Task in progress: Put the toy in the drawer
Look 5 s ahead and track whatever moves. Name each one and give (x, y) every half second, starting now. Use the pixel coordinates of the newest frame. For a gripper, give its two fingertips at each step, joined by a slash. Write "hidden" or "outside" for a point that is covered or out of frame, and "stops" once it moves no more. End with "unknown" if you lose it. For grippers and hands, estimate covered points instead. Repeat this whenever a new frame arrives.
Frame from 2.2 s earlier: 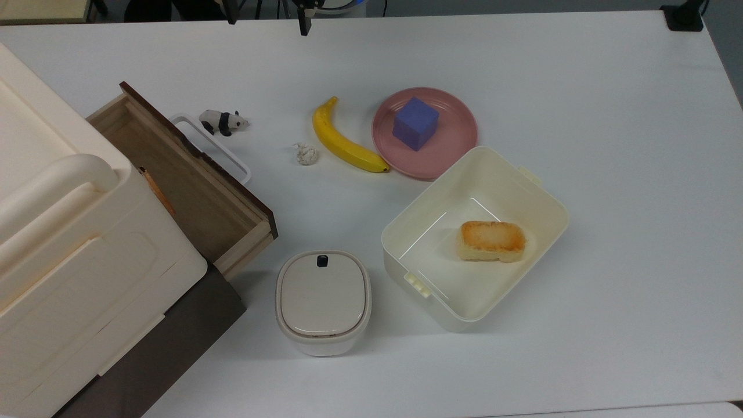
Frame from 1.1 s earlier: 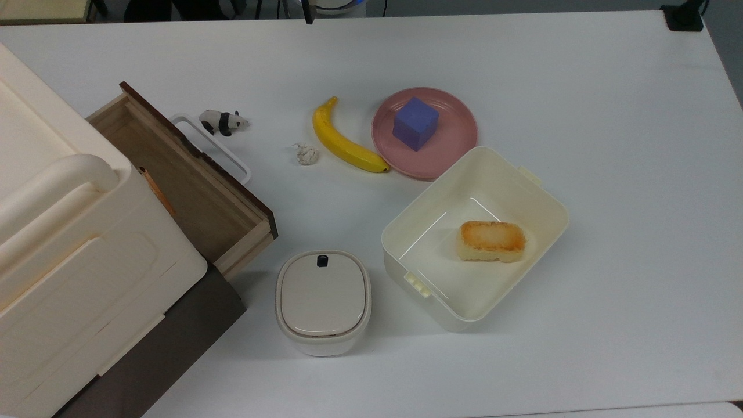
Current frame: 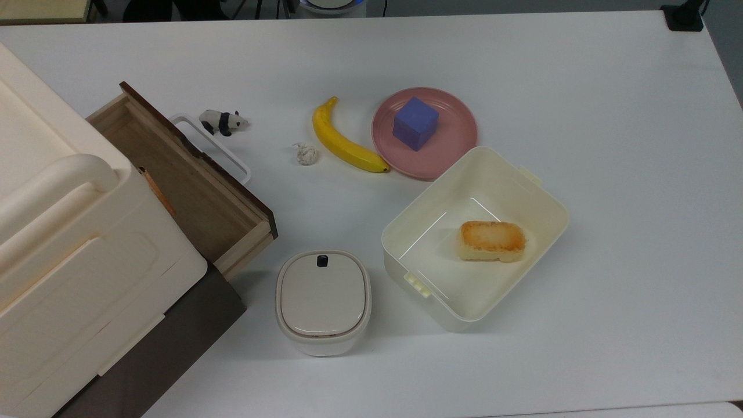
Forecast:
gripper: outside/(289, 7) outside (165, 8)/outside (164, 34)/outside (201, 86)/(231, 50) (207, 109)/(235, 74) (216, 123)/(240, 97) (218, 118)/(230, 109) (223, 114)/(224, 113) (198, 109)/(228, 92) (185, 98)/(228, 81)

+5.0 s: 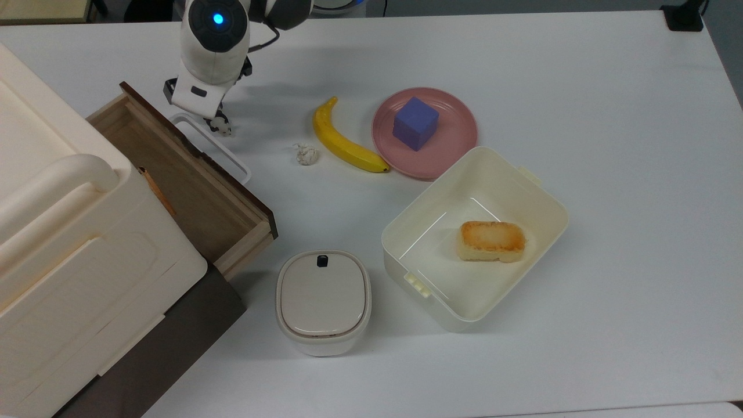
black and white toy panda: (218, 123) (218, 123) (223, 123) (236, 119) (257, 110) (218, 124) (159, 154) (161, 173) hidden hidden hidden
gripper: (185, 98)/(229, 82) (192, 113)/(234, 98) (207, 114)/(223, 109) (219, 117)/(234, 112) (245, 101)/(263, 96) (205, 118)/(225, 117) (153, 139)/(172, 142) (126, 131)/(175, 140) (128, 118)/(180, 129) (192, 27)/(247, 42) outside/(287, 10)

